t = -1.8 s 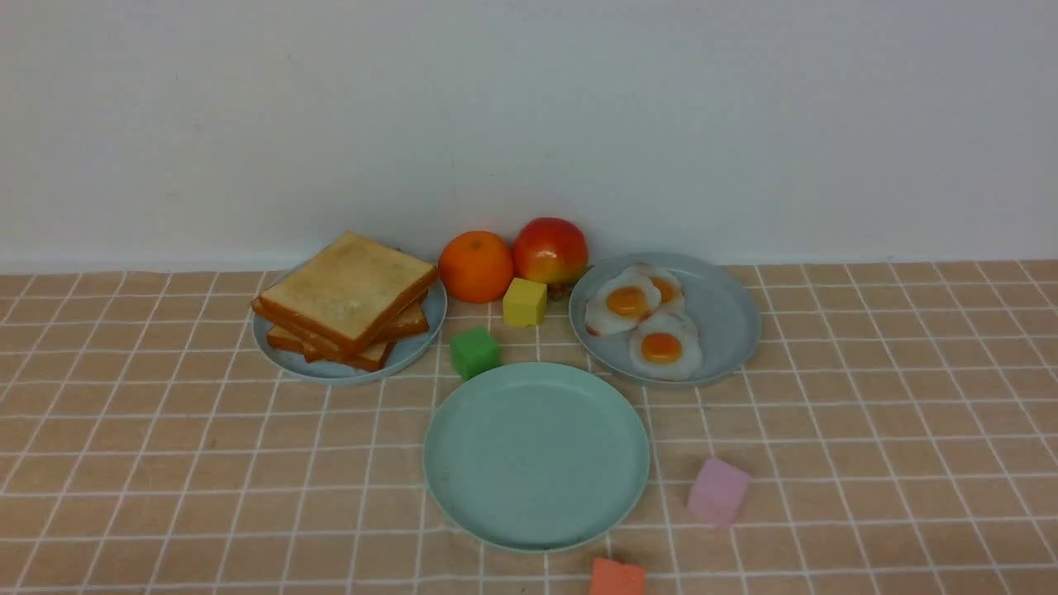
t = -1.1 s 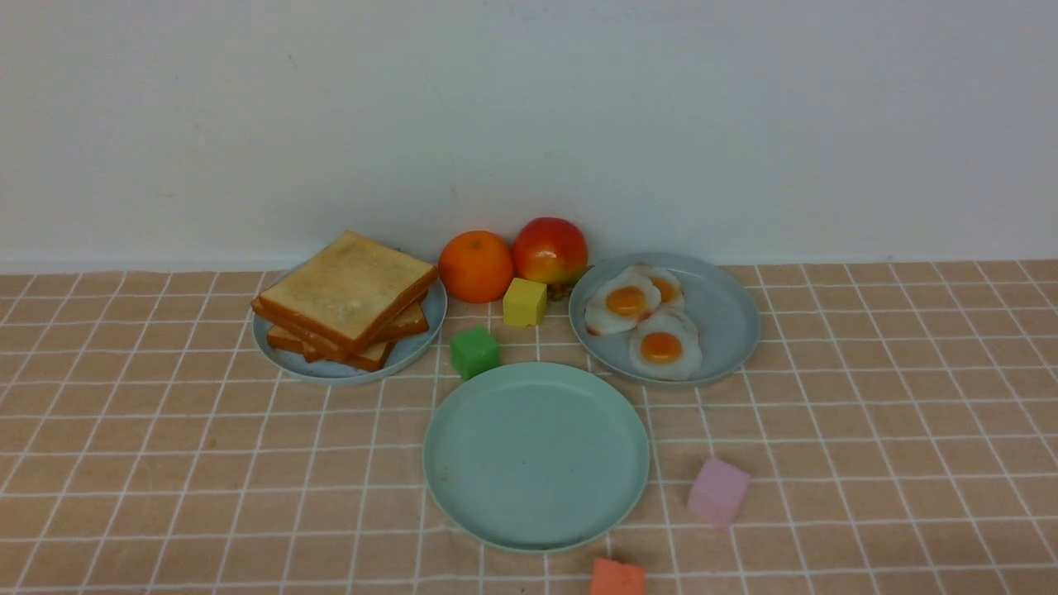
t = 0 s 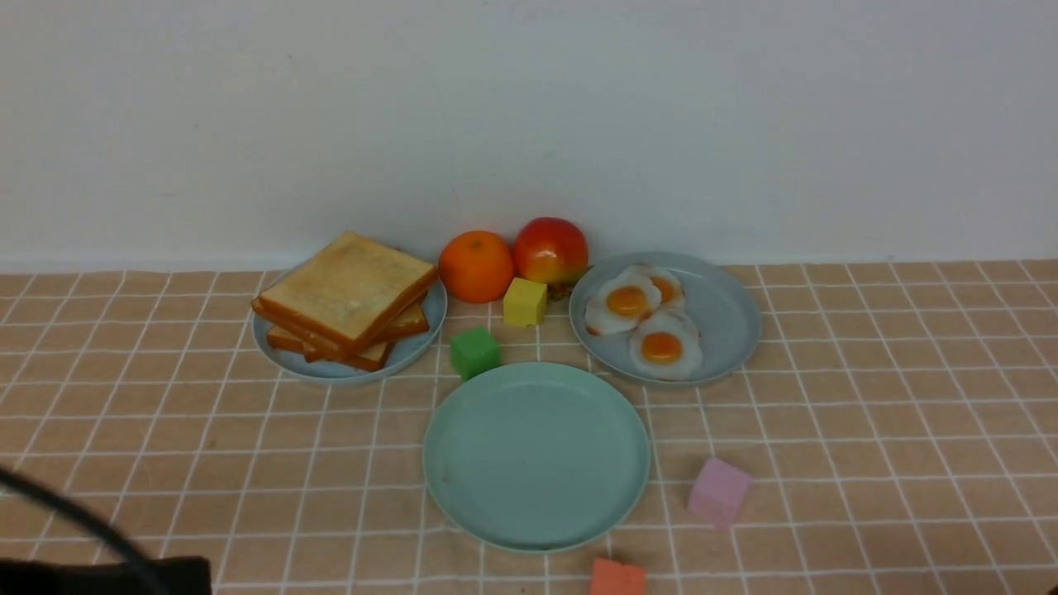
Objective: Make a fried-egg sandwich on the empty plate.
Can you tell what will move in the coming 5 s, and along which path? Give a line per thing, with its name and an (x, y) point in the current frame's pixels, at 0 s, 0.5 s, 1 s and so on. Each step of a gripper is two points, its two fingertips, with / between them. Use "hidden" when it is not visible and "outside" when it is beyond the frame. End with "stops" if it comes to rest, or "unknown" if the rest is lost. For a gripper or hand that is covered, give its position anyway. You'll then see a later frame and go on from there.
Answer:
toast slice: (346, 291) (346, 291) (346, 291) (346, 291) (351, 262) (394, 276) (547, 423) (536, 440) (541, 463) stops
robot's left gripper: (189, 582)/(189, 582) (305, 380)/(305, 380) (357, 310)/(358, 311) (341, 288)/(382, 333) (353, 313)/(368, 329) (384, 274)/(393, 282) (528, 451)/(533, 464) (526, 448)/(540, 492) (509, 420)/(538, 487) (416, 350)/(416, 350) (299, 418)/(299, 418)
robot's right gripper: outside outside (1037, 516)/(1040, 515) (1022, 535)/(1026, 533) (1021, 536)/(1027, 533) (1020, 535)/(1028, 531) (1011, 521)/(1020, 516) (1001, 535)/(1022, 525) (982, 531)/(1029, 508) (818, 385)/(853, 385) (692, 297)/(729, 304)

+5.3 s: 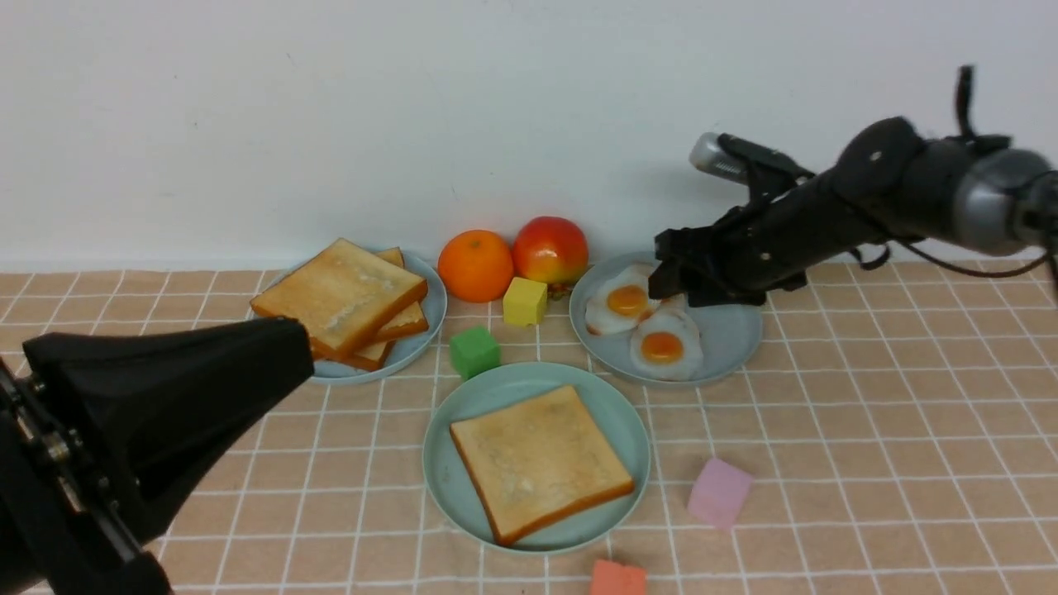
fried egg: (622, 304) (621, 305) (620, 305) (619, 306) (616, 307) (611, 304) (608, 297) (575, 371) (547, 423) (540, 443) (537, 451)
robot's left gripper: (301, 347)/(301, 347) (303, 351)/(303, 351) (303, 351)/(303, 351) (303, 351)/(303, 351) (303, 354)/(304, 355) (303, 354)/(304, 355) (303, 364)/(304, 366) (288, 421)/(292, 424) (282, 436)/(287, 441) (291, 467)/(298, 472) (369, 402)/(369, 402)
robot's right gripper: (650, 286)/(686, 294) (633, 283)/(667, 292) (627, 282)/(661, 291) (623, 281)/(657, 288) (619, 292)/(653, 299) (632, 293)/(642, 295) (642, 241)/(649, 242) (595, 334)/(602, 335) (553, 397)/(561, 400) (590, 370)/(631, 374) (923, 300)/(924, 300)

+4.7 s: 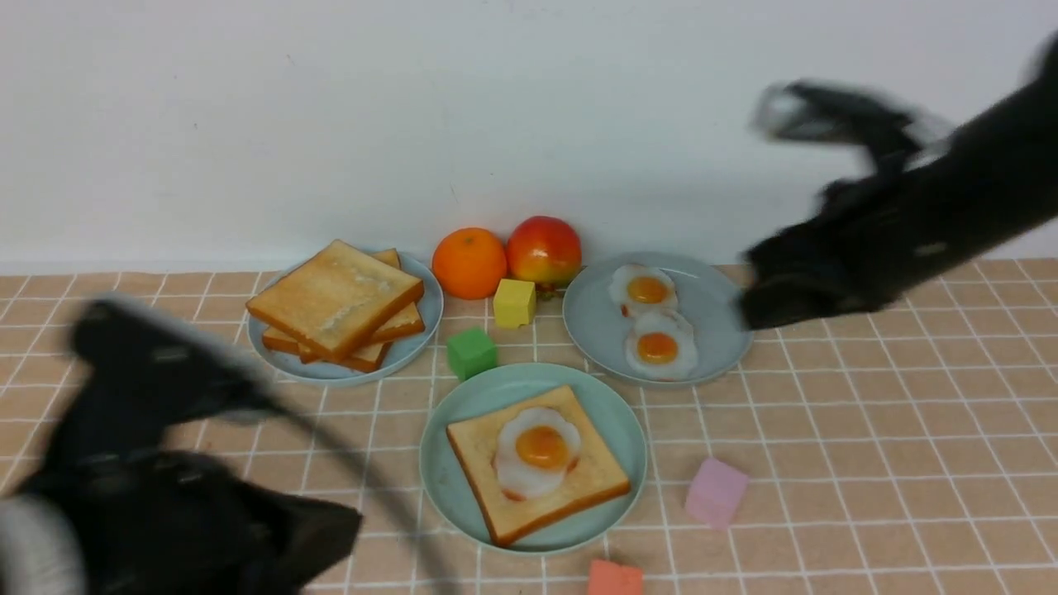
toast slice: (334, 297) (334, 297) (334, 297) (334, 297) (334, 276) (379, 299) (492, 397) (539, 439) (552, 447) (553, 447) (544, 450)
robot's left gripper: (338, 524)/(344, 528) (335, 338)/(335, 338) (323, 306)/(358, 332) (321, 314)/(361, 348) (334, 335)/(337, 338) (461, 362)/(464, 366) (507, 462)/(509, 467) (514, 490)/(517, 495) (539, 493)/(541, 498) (532, 516)/(535, 521) (524, 502)/(532, 518)
robot's right gripper: (736, 316)/(756, 314) (1005, 349)/(1007, 348) outside outside outside outside outside outside (1056, 411)/outside stops

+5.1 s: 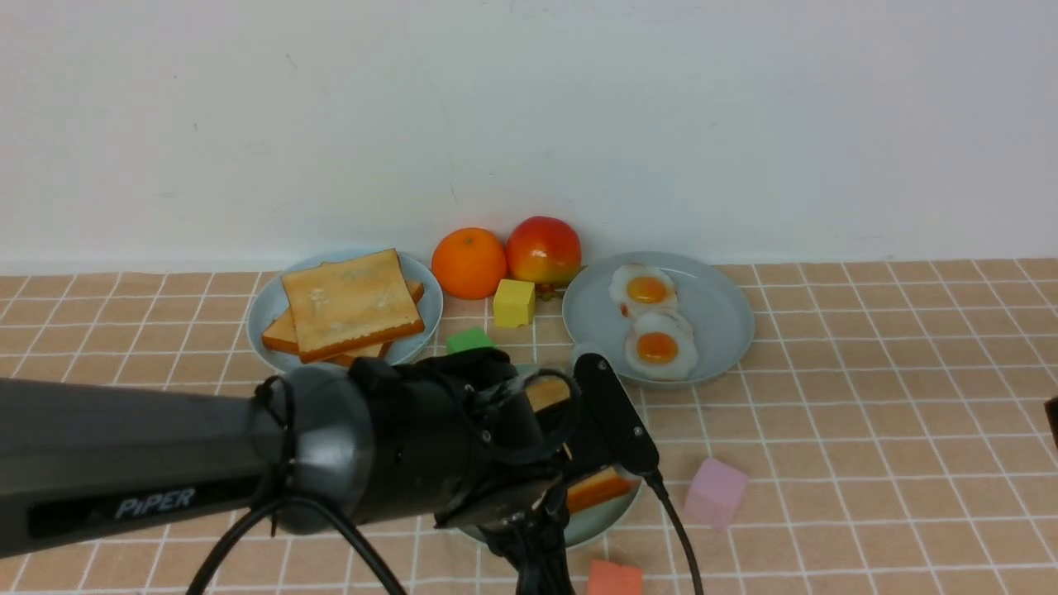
robot's left gripper: (520, 495)/(530, 519) (518, 468)/(540, 503) (449, 304)/(458, 309) (186, 526)/(186, 526) (196, 591)/(196, 591) outside outside outside outside (38, 536)/(38, 536) outside
robot's right gripper: (1056, 420)/outside outside outside outside outside outside stops

